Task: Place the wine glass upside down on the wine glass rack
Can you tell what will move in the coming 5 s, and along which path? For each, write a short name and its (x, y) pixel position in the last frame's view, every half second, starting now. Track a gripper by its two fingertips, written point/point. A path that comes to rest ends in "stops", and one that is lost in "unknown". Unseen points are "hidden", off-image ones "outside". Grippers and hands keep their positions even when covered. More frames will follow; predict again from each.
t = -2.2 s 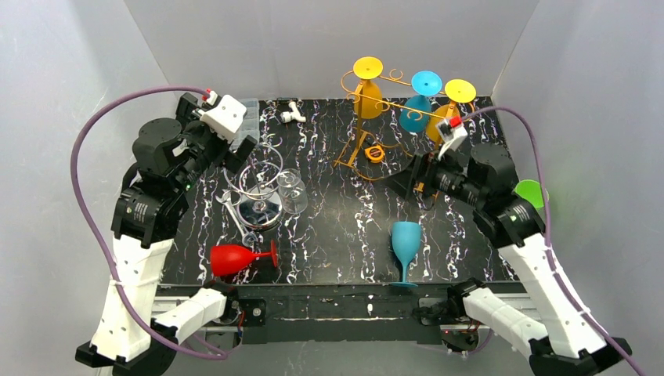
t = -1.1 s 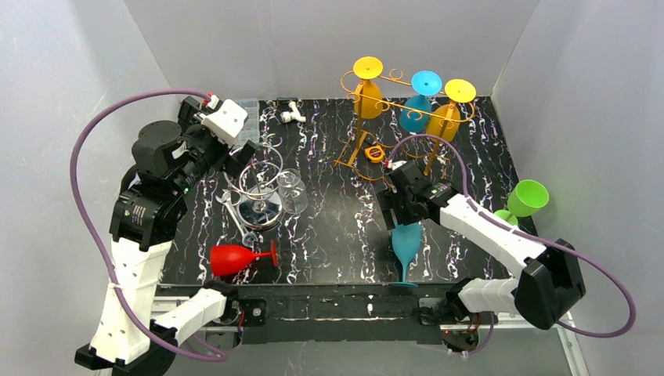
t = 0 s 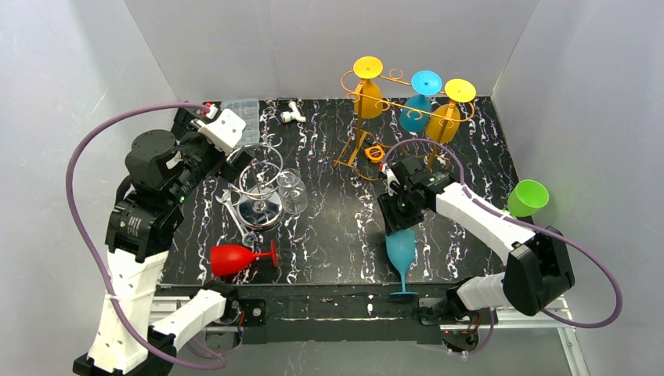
blue wine glass: (402, 257) (406, 256) (386, 218) (361, 157) (342, 112) (332, 100) (324, 89) (310, 88) (306, 94) (297, 114) (287, 137)
robot's left gripper: (208, 116)/(243, 144) (206, 115)/(241, 144) (209, 115)/(243, 144) (253, 140)/(279, 172) (305, 147)/(318, 176) (277, 128)/(299, 130) (283, 125)/(298, 114) (281, 113)/(281, 113) (259, 70)/(259, 70) (259, 99)/(259, 99) (260, 114)/(260, 114)
robot's right gripper: (387, 235)/(400, 230) (389, 231)/(389, 231) (375, 187)/(375, 187) (364, 120)/(364, 120) (349, 86)/(349, 86) (357, 59)/(357, 59) (337, 63)/(337, 63) (314, 73)/(314, 73) (330, 124)/(358, 106) (327, 155)/(348, 134) (280, 168)/(295, 150)

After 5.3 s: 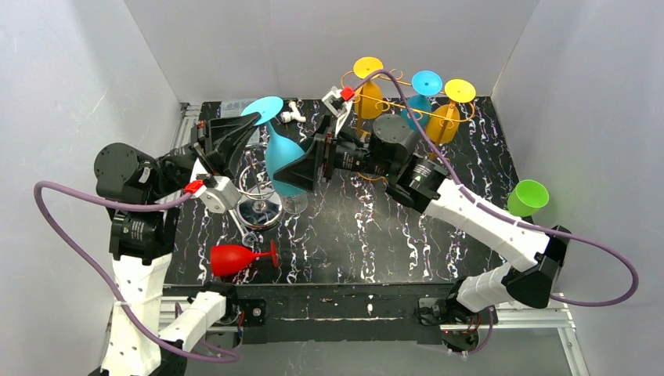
blue wine glass: (280, 152) (280, 157) (308, 158) (362, 152) (372, 150) (369, 132) (351, 126) (345, 124) (348, 121) stops
robot's left gripper: (262, 115)/(262, 115) (263, 120)/(263, 120) (241, 86)/(267, 127) (228, 87)/(259, 127) (231, 98)/(260, 135) (232, 99)/(261, 136) (234, 100)/(261, 137) (230, 102)/(258, 139) stops
robot's right gripper: (273, 174)/(285, 155) (263, 184)/(271, 165) (281, 183)/(296, 160) (351, 184)/(376, 172) (354, 158)/(382, 153) (353, 137)/(381, 136) (335, 132)/(361, 130) (329, 131)/(354, 130) (331, 127)/(356, 127) stops

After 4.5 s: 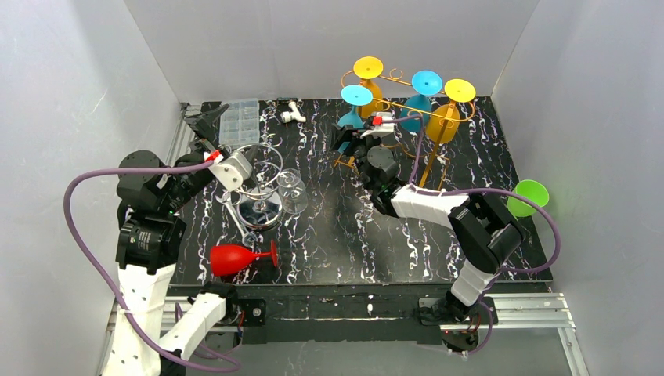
robot's right gripper: (334, 124)/(359, 125) (329, 124)/(353, 124) (329, 126)/(353, 127) (333, 123)/(357, 125) (333, 122)/(358, 125) (336, 124)/(363, 127) (361, 161)/(391, 163) (402, 138)/(437, 147) (456, 169)/(489, 187) (499, 181)/(523, 200) (509, 175)/(527, 190)

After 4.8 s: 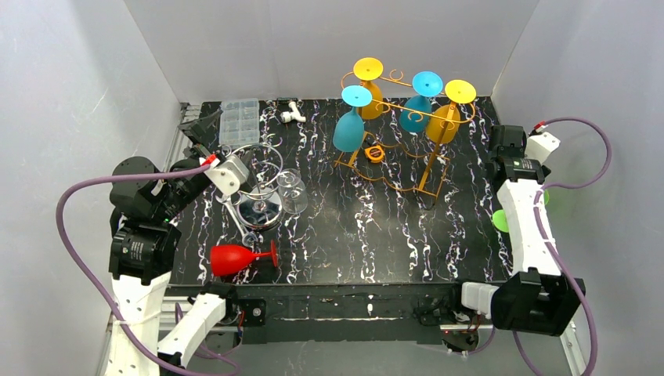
green wine glass: (522, 204) (522, 204) (500, 200) (477, 197) (455, 194) (400, 199) (354, 175) (315, 147) (310, 146) (307, 138) (300, 142)
robot's left gripper: (224, 111)/(252, 147) (225, 113)/(253, 149) (225, 115)/(252, 151) (228, 123)/(255, 159) (232, 141)/(261, 174) (247, 151)/(273, 177) (251, 163)/(275, 187) (262, 142)/(286, 158) (270, 136)/(285, 147) (275, 137)/(279, 139) (266, 120)/(266, 120)
robot's right gripper: (501, 178)/(521, 195) (514, 174)/(531, 188) (510, 191)/(520, 201) (491, 194)/(492, 194) (450, 181)/(450, 182) (388, 187)/(388, 187) (344, 169)/(345, 169) (313, 148)/(313, 148) (309, 152)/(309, 152) (302, 145)/(302, 145) (290, 173)/(319, 157)

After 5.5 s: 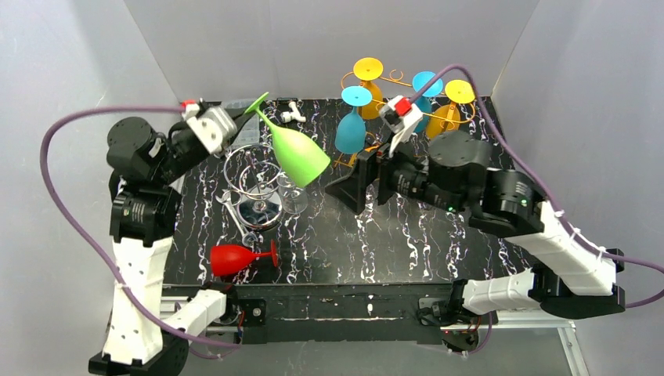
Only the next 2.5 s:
green wine glass: (292, 146) (270, 172) (282, 173) (317, 167) (353, 160) (386, 159)
robot's left gripper: (255, 108)/(255, 108) (252, 132)/(252, 132) (256, 136)/(256, 136) (256, 136)/(256, 136) (237, 106)/(264, 149) (230, 102)/(262, 142)
robot's right gripper: (325, 187)/(353, 167) (275, 205)/(294, 178) (270, 193)/(294, 168) (257, 210)/(275, 188) (302, 190)/(325, 172) (397, 169)/(429, 166)

